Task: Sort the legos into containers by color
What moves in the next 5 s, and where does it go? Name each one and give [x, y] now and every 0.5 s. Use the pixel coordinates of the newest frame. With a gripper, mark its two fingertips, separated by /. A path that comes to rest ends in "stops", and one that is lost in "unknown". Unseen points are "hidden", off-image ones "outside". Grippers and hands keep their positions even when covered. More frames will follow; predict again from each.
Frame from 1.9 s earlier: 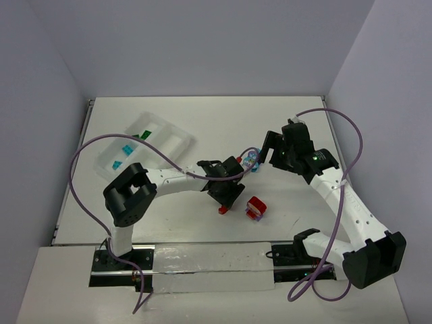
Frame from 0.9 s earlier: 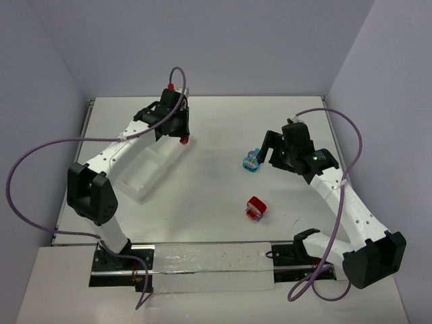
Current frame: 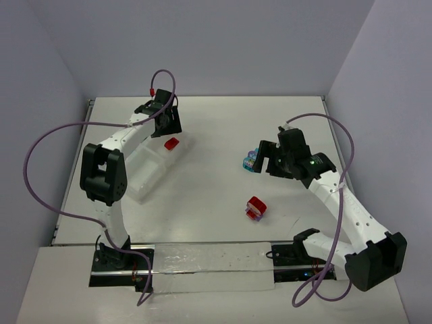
long red brick: [251, 215] [251, 215] [251, 215] [251, 210] [227, 173] [216, 162] [210, 156] [209, 157] [208, 155] [202, 145] [196, 133]
flat purple brick: [254, 215] [254, 215] [254, 215] [256, 214] [231, 178] [218, 169] [211, 164] [210, 164] [207, 160] [198, 149] [193, 139]
rounded red flower brick: [257, 206] [257, 206] [257, 206] [259, 205] [239, 171] [229, 159] [223, 153] [223, 154] [229, 153] [236, 155] [238, 171]
purple brick with orange print: [254, 211] [254, 211] [254, 211] [255, 208] [232, 171] [222, 160] [216, 155] [216, 155] [221, 153] [229, 156] [233, 172]
robot's left gripper: [160, 135]/[176, 132] [160, 110]/[177, 106] [164, 107]/[182, 103] [166, 110]/[183, 107] [176, 131]/[191, 128] [185, 145]/[198, 139] [192, 148]/[202, 146] [206, 155]/[215, 154] [208, 154]/[208, 154] [197, 148]/[199, 148] [188, 133]/[190, 132]
robot's right gripper: [253, 168]/[274, 172] [248, 190]/[269, 191] [244, 203]/[263, 202] [255, 207]/[264, 206] [234, 170]/[242, 170] [217, 157]/[225, 159] [218, 154]/[225, 157] [218, 155]/[225, 157] [220, 154]/[227, 156] [233, 151]/[240, 153] [234, 176]/[242, 176]

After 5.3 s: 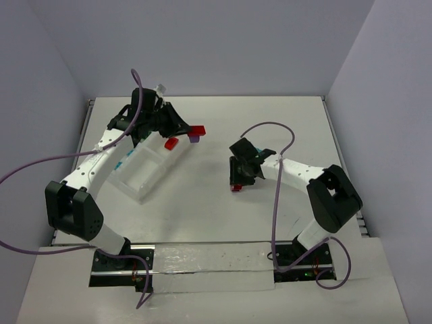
long red brick: [196, 131] [198, 128] [200, 128] hidden [200, 127] [199, 126] [199, 126] [192, 124] [176, 126] [164, 137] [165, 146]
flat purple brick: [194, 137] [197, 135] [200, 136] hidden hidden hidden hidden [210, 146] [225, 145] [236, 143] [229, 145]
robot's left gripper: [189, 130]/[191, 129] [191, 128]/[192, 127] [195, 129]/[196, 127] [194, 128]/[195, 127] [193, 127]/[194, 126] [192, 126]/[193, 124] [191, 127]/[193, 125] [191, 125]/[192, 123] [163, 127]/[165, 125] [158, 139]/[163, 136] [154, 131]/[169, 124]
robot's right gripper: [231, 184]/[241, 185] [219, 151]/[235, 151] [199, 138]/[216, 137] [192, 136]/[205, 135] [194, 135]/[205, 134] [195, 136]/[203, 135] [194, 138]/[202, 137] [206, 158]/[214, 156] [229, 151]/[238, 150] [235, 154]/[244, 153] [228, 155]/[237, 154]

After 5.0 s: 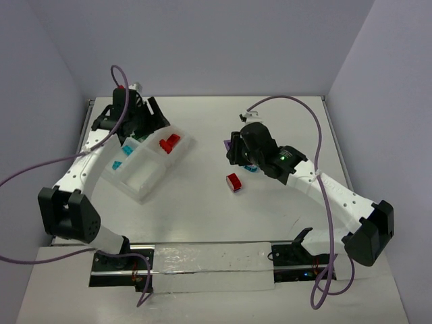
flat purple brick: [229, 145] [223, 148] [218, 150] [216, 150] [218, 149] [219, 149] [202, 150] [160, 150] [138, 158] [140, 173] [142, 182]
robot's left gripper: [154, 131]/[169, 124] [188, 132]/[195, 127] [204, 140]/[210, 135] [212, 146]/[218, 141] [213, 148]/[218, 145] [215, 147]/[219, 143] [216, 147]/[218, 145] [156, 139]/[160, 136] [133, 160]/[137, 157] [126, 164]/[143, 155] [125, 139]/[143, 129]
robot's right gripper: [228, 155]/[236, 154] [215, 160]/[223, 158] [215, 160]/[222, 158] [215, 160]/[222, 158] [218, 157]/[226, 155] [218, 156]/[226, 154] [213, 158]/[234, 151] [228, 147]/[252, 141] [228, 150]/[251, 145] stops

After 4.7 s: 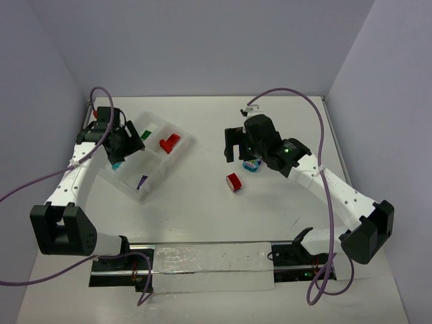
rounded red flower brick: [234, 182] [234, 182] [234, 182] [234, 182] [234, 182] [234, 182] [234, 182] [225, 170] [217, 158] [212, 151] [211, 151]
purple brick with orange print: [230, 184] [230, 184] [230, 184] [230, 184] [230, 184] [230, 184] [230, 184] [219, 172] [208, 160] [201, 152] [201, 152]
robot's left gripper: [125, 159]/[143, 149] [131, 133]/[148, 124] [135, 130]/[151, 122] [137, 127]/[155, 117] [142, 136]/[162, 127] [141, 146]/[161, 136] [141, 146]/[161, 137] [144, 146]/[164, 137] [169, 146]/[183, 141] [185, 149]/[190, 152] [191, 150]/[194, 152]
robot's right gripper: [226, 152]/[249, 148] [230, 146]/[253, 147] [225, 138]/[247, 138] [225, 148]/[247, 146] [227, 173]/[249, 169] [225, 177]/[242, 173] [227, 179]/[236, 177] [229, 180]/[236, 178] [216, 147]/[221, 147] [209, 147]/[211, 148] [209, 147]/[210, 148]

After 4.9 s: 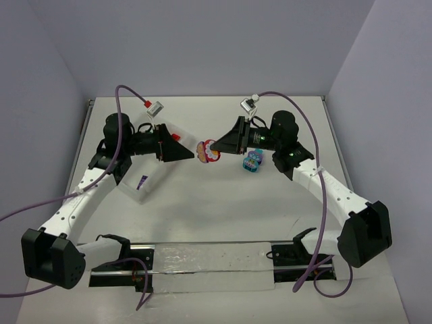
rounded red flower brick: [212, 151] [208, 154] [211, 153] [214, 153] [217, 152] [201, 148] [181, 140] [171, 139] [175, 138] stops
purple brick with orange print: [201, 152] [196, 156] [176, 160] [156, 163] [136, 167] [138, 168] [148, 168] stops
robot's left gripper: [190, 152]/[194, 154] [197, 152]/[198, 153] [197, 153]/[197, 154] [172, 156]/[175, 155] [131, 164]/[137, 160] [123, 167]/[140, 157] [111, 146]/[131, 133] [108, 149]/[127, 135] [113, 149]/[132, 136] [116, 142]/[136, 131] [109, 142]/[131, 130]
robot's right gripper: [210, 146]/[212, 147] [205, 150]/[207, 151] [203, 149]/[204, 150] [203, 146]/[205, 148] [214, 148]/[219, 149] [200, 146]/[206, 147] [174, 134]/[181, 134] [159, 129]/[173, 131] [212, 117]/[229, 121] [253, 157]/[270, 165] [247, 155]/[264, 162]

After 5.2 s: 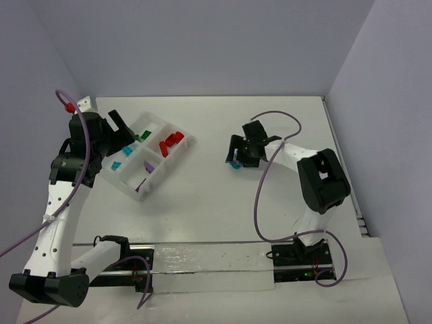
teal and purple brick stack: [238, 158] [235, 157] [235, 157] [230, 172] [228, 172] [228, 171] [226, 162] [222, 153] [217, 156] [213, 157] [211, 159]
robot's left gripper: [110, 143]/[132, 132] [110, 144]/[132, 133] [109, 145]/[131, 134] [112, 148]/[133, 137] [113, 149]/[134, 138] [114, 151]/[135, 140] [139, 149]/[156, 138] [185, 155]/[201, 147] [195, 155]/[209, 147] [198, 157]/[211, 149] [205, 153]/[210, 151]
robot's right gripper: [227, 161]/[244, 165] [226, 141]/[243, 144] [225, 145]/[242, 148] [222, 173]/[239, 174] [222, 178]/[237, 177] [227, 178]/[237, 176] [228, 172]/[235, 170] [223, 165]/[231, 163] [219, 168]/[226, 166] [215, 170]/[223, 167] [212, 172]/[220, 168]

